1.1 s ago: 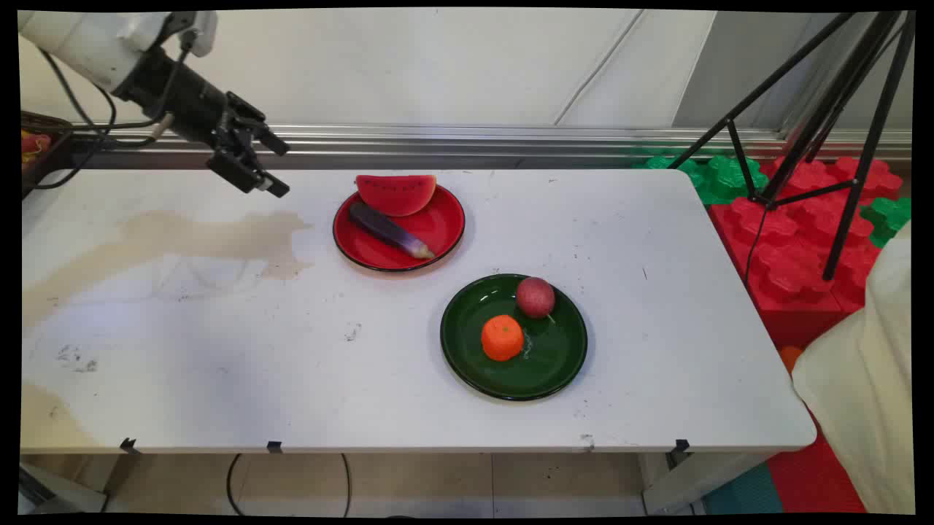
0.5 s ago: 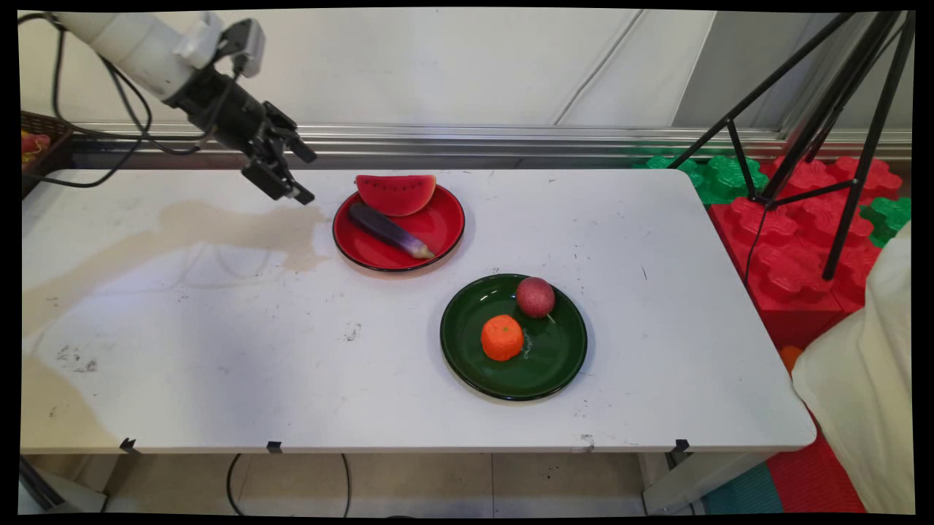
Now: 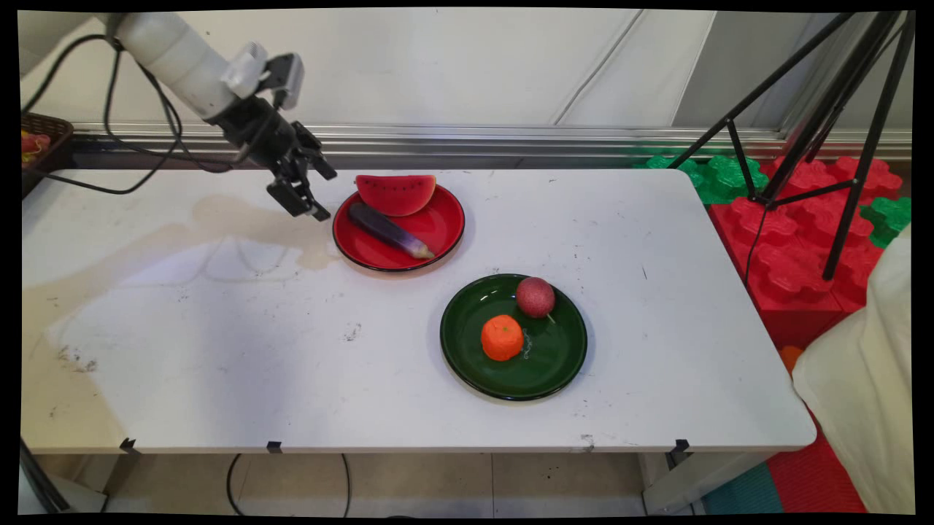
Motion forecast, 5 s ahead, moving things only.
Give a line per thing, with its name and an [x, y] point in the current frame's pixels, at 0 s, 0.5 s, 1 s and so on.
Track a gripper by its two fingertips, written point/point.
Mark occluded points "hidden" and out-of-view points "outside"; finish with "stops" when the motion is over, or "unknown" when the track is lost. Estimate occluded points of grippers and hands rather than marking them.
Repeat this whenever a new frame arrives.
purple eggplant: [390, 230] [390, 230] [390, 230] [389, 230] [389, 230] [388, 230] [384, 226] [375, 214] [358, 203] [323, 200] [278, 210]
black robot gripper: [325, 217]/[333, 175] [342, 232]/[355, 191] [360, 237]/[378, 198] [366, 237]/[382, 204] [370, 236]/[383, 210] [375, 235]/[384, 217] [372, 230]/[380, 213] [362, 218]/[370, 202] [346, 209]/[353, 193] [311, 206]/[317, 190] [265, 216]/[272, 200]

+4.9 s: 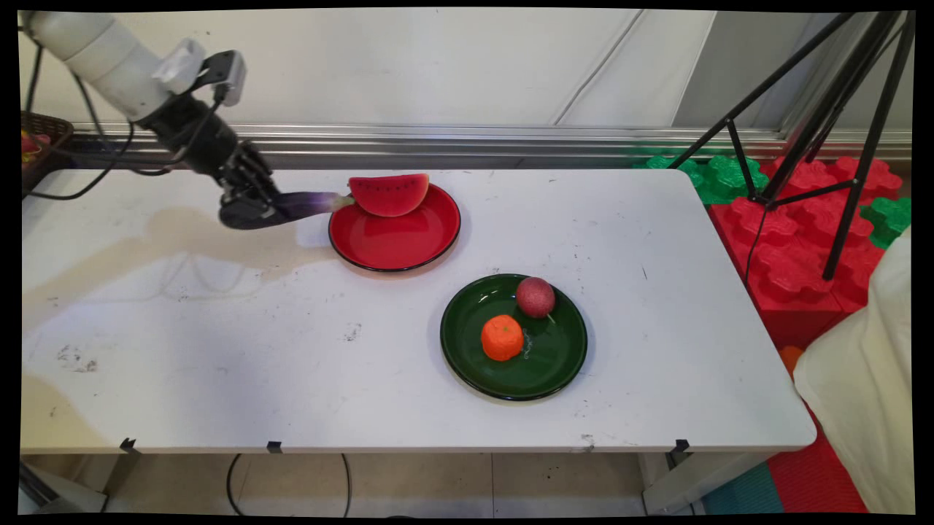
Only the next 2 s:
purple eggplant: [282, 209] [255, 222] [236, 239] [239, 255] [252, 279]
black robot gripper: [269, 214]/[276, 198] [246, 227]/[250, 211] [232, 242]/[233, 226] [238, 257]/[235, 241] [241, 270]/[239, 254]

